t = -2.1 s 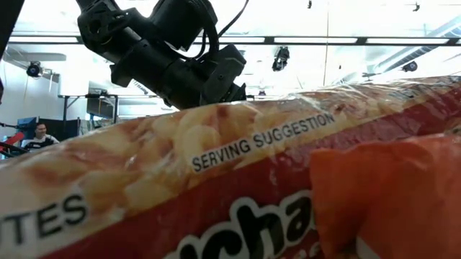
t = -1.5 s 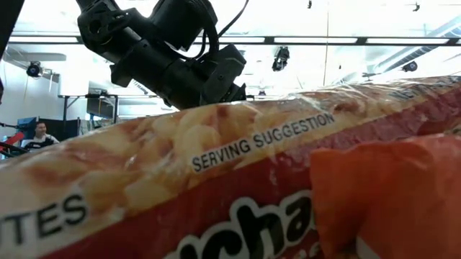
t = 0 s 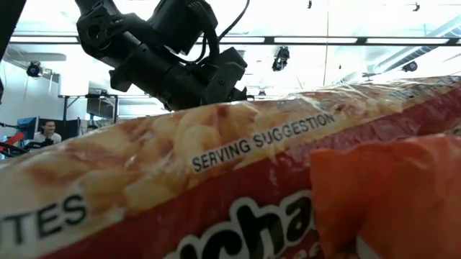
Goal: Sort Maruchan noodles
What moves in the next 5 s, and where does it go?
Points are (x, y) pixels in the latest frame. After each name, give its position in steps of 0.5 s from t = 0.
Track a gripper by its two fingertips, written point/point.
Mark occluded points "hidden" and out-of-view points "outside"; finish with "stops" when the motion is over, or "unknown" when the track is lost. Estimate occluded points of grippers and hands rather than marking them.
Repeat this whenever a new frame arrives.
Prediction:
robot's left gripper: (264, 149)/(273, 145) (264, 149)/(273, 145) (265, 148)/(274, 144) (350, 111)/(359, 98) (423, 130)/(446, 127) (420, 132)/(443, 128) (425, 124)/(453, 105) (436, 122)/outside outside outside (378, 120)/(403, 121)
robot's right gripper: outside outside outside outside outside outside outside outside outside outside (415, 95)/(402, 85)

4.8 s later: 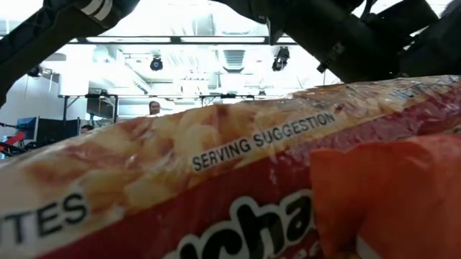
robot's left gripper: (427, 125)/outside (337, 110)/(354, 115) (307, 144)/(320, 152) (330, 133)/(348, 127) (336, 146)/(355, 140) (341, 157)/(361, 152) (335, 162)/(355, 158) (328, 139)/(345, 134) (287, 112)/(301, 111) (252, 104)/(265, 108) (224, 121)/(238, 123)
robot's right gripper: outside/(440, 92) (371, 95)/(364, 83) (416, 96)/(411, 98) (419, 113)/(420, 125) (412, 126)/(415, 139) (395, 143)/(397, 155) (394, 148)/(395, 156) (391, 151)/(391, 151) (337, 142)/(337, 142) (295, 116)/(295, 116) (270, 86)/(270, 86)

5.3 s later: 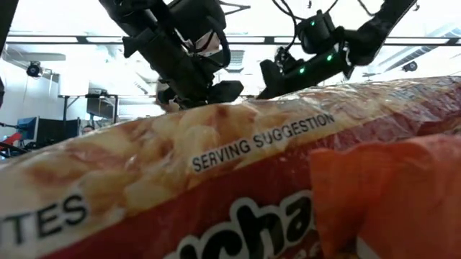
robot's left gripper: (216, 123)/(229, 125) (209, 125)/(222, 128) (209, 125)/(222, 128) (209, 125)/(222, 128) (208, 126)/(221, 129) (200, 135)/(213, 138) (197, 138)/(210, 141) (189, 146)/(202, 149) (186, 148)/(199, 152) stops
robot's right gripper: (258, 101)/(258, 101) (253, 120)/(253, 120) (253, 130)/(254, 131) (254, 113)/(260, 117) (261, 113)/(267, 116) (256, 118)/(262, 120) (253, 134)/(259, 133) (256, 138)/(256, 138) (250, 115)/(250, 115) (248, 101)/(248, 101) (257, 110)/(257, 110)

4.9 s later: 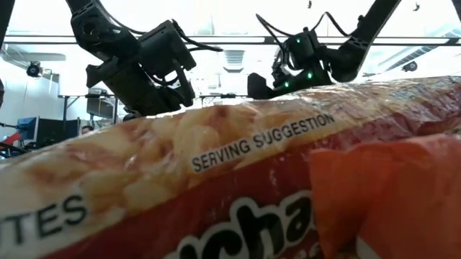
robot's left gripper: (183, 150)/(196, 154) (188, 145)/(200, 149) (230, 110)/(240, 110) (229, 121)/(233, 120) (243, 134)/(245, 133) (241, 141)/(243, 141) (238, 143)/(240, 143) (243, 137)/(245, 137) (244, 137)/(246, 137) (243, 135)/(245, 135) (228, 127)/(230, 126)
robot's right gripper: (255, 111)/(255, 111) (256, 122)/(256, 122) (254, 123)/(254, 123) (252, 126)/(252, 126) (251, 124)/(251, 124) (247, 131)/(249, 132) (251, 127)/(260, 132) (251, 119)/(259, 126) (248, 138)/(257, 143) (252, 141)/(262, 146) (248, 129)/(257, 135)

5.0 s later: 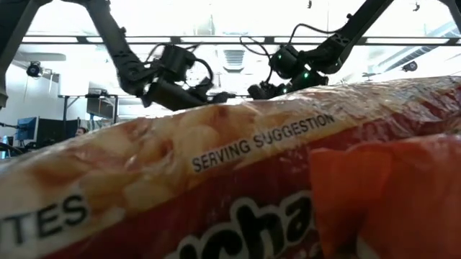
red Maruchan ramen packet: (234, 183) (234, 183) (234, 183) (234, 183) (234, 183) (234, 183) (234, 183) (234, 183) (230, 183) (220, 181) (210, 178)
orange ramen packet: (393, 200) (393, 200) (393, 200) (393, 200) (393, 200) (393, 200) (393, 200) (393, 200) (396, 203) (404, 211) (412, 219)
robot's left gripper: (228, 127)/(230, 126) (223, 98)/(224, 97) (229, 78)/(230, 76) (227, 67)/(226, 51) (229, 35)/(224, 9) (245, 33)/(242, 6) (244, 34)/(242, 7) (241, 44)/(239, 19) (241, 47)/(238, 23) (240, 49)/(238, 25) (240, 53)/(238, 30)
robot's right gripper: (248, 129)/(257, 135) (268, 109)/(275, 116) (348, 122)/(357, 131) outside outside outside outside outside/(441, 106) outside outside (430, 168)/(404, 169)

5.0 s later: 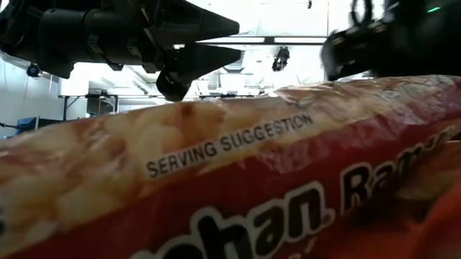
robot's left gripper: (240, 53)/(238, 30) (239, 61)/(237, 39) (237, 71)/(235, 51) (236, 76)/(237, 57) (237, 77)/(238, 59) (237, 77)/(238, 60) (236, 80)/(237, 63) (236, 95)/(241, 80) (248, 131)/(257, 116) (266, 146)/(277, 132) (272, 153)/(284, 137)
robot's right gripper: (430, 168)/(404, 169) (317, 163)/(322, 164) (303, 145)/(307, 147) (335, 138)/(314, 137) (331, 152)/(311, 150) (336, 168)/(322, 167) (339, 170)/(351, 172) (291, 132)/(307, 139) (328, 126)/(335, 131) (337, 141)/(342, 146) (331, 146)/(336, 156)

